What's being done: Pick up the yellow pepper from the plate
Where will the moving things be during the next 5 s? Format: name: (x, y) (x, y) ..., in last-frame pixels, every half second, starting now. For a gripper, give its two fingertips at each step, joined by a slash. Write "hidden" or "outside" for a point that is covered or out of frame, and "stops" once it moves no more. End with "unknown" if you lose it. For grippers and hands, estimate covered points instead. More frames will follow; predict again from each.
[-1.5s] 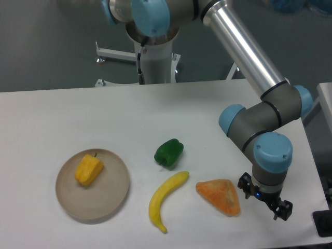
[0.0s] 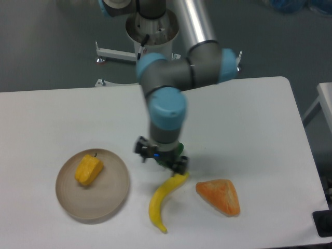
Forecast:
yellow bell pepper: (89, 170) (89, 170) (89, 170) (89, 170) (88, 170) (87, 171) (105, 178) (150, 179) (177, 180) (197, 181) (212, 182)
gripper: (171, 172)/(144, 160) (124, 167)/(98, 155) (108, 165)/(83, 153) (102, 166)/(78, 153) (99, 166)/(80, 156) (94, 166)/(84, 160) (111, 173)/(100, 167) (160, 177)/(149, 171) (208, 174)/(197, 167) (219, 179)/(209, 172) (222, 179)/(212, 172)

